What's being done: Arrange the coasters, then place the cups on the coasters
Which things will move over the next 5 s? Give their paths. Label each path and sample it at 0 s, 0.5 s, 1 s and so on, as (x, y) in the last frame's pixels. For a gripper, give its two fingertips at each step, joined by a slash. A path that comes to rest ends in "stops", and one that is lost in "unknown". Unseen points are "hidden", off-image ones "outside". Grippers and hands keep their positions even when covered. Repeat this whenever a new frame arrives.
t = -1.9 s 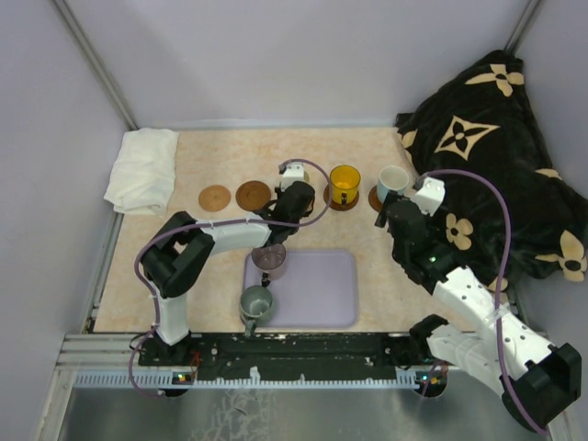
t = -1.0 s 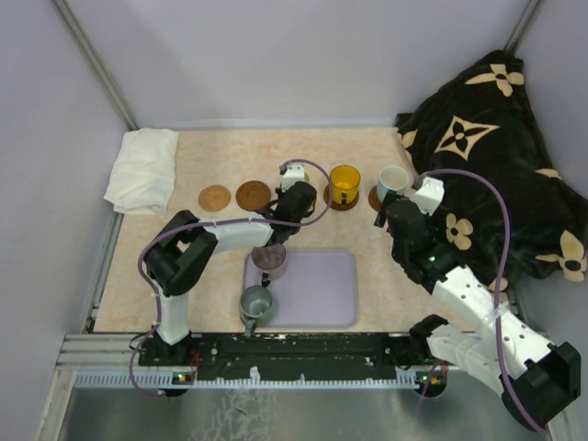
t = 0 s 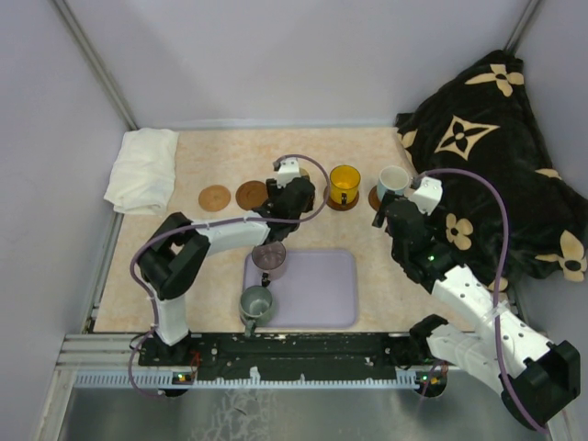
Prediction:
purple mug: (269, 261) (269, 261) (269, 261) (269, 261) (269, 261) (269, 261) hidden (268, 249) (261, 236) (246, 202) (244, 185)
robot's left gripper: (283, 195)/(304, 193) (268, 187)/(294, 184) (257, 238)/(284, 244) (253, 269)/(273, 273) (253, 278)/(272, 282) (257, 279)/(272, 282) (261, 275)/(269, 276) (264, 274)/(268, 275) (256, 253)/(261, 254) (238, 221)/(243, 220) (242, 196)/(246, 196)
robot's right gripper: (387, 208)/(418, 217) (386, 209)/(418, 219) (385, 208)/(416, 218) (382, 209)/(413, 218) (382, 209)/(412, 218) (381, 209)/(412, 218) (380, 209)/(411, 219) (380, 211)/(410, 221) (379, 214)/(409, 223) (378, 219)/(408, 227) (378, 219)/(408, 228)

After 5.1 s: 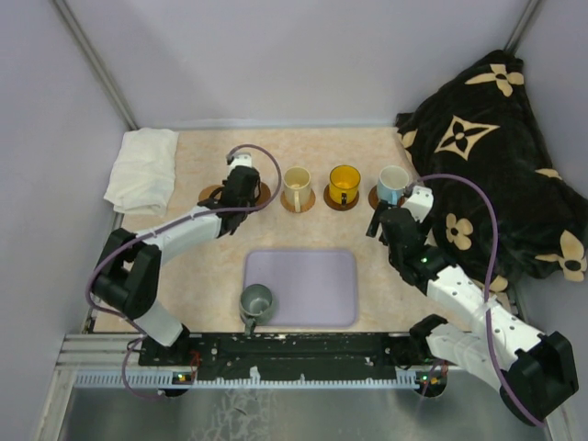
robot's left gripper: (243, 199)/(248, 198) (251, 193)/(255, 193) (248, 196)/(253, 196) (248, 197)/(252, 197) (246, 199)/(250, 199) (246, 199)/(250, 199) (247, 199)/(251, 199) (240, 198)/(254, 198) (238, 198)/(253, 197) (232, 200)/(251, 199) (217, 201)/(249, 198)

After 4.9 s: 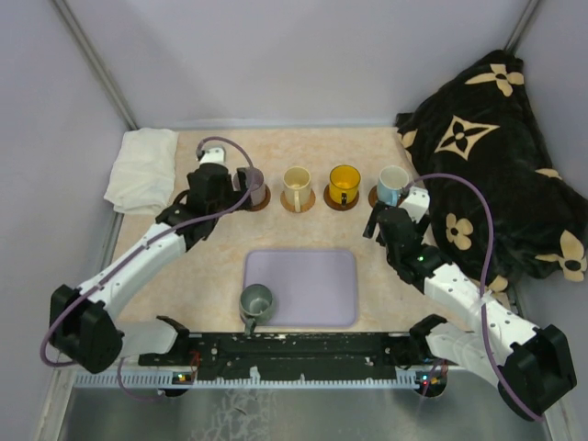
grey-green mug: (256, 305) (256, 305) (256, 305) hidden hidden hidden hidden (251, 285) (239, 262) (217, 218) (211, 202)
robot's left gripper: (217, 196)/(249, 193) (237, 253)/(269, 257) (231, 302)/(263, 306) (233, 323)/(260, 329) (238, 323)/(259, 327) (247, 327)/(253, 328) (247, 326)/(253, 327) (241, 302)/(247, 303) (232, 281)/(238, 281) (212, 234)/(217, 233) (207, 217)/(212, 216)

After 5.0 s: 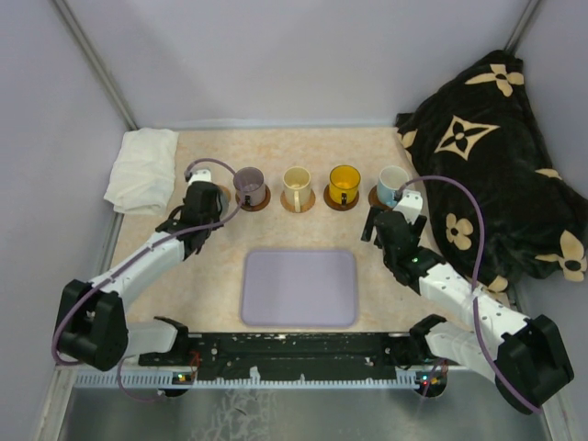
grey-green mug: (210, 201) (204, 188) (210, 186) (211, 185) (210, 188) stops
robot's left gripper: (207, 215)/(212, 214) (199, 200)/(204, 199) (206, 196)/(211, 196) (205, 194)/(210, 194) (205, 201)/(209, 200) (205, 201)/(209, 200) (205, 202)/(211, 201) (201, 199)/(218, 197) (186, 186)/(209, 182) (162, 190)/(194, 180) (135, 207)/(169, 192)
robot's right gripper: (372, 224)/(402, 231) (372, 223)/(401, 230) (371, 224)/(401, 231) (371, 224)/(401, 231) (371, 224)/(401, 231) (371, 225)/(401, 231) (371, 225)/(401, 231) (371, 225)/(400, 231) (371, 225)/(401, 232) (394, 212)/(425, 225) (430, 207)/(459, 229)

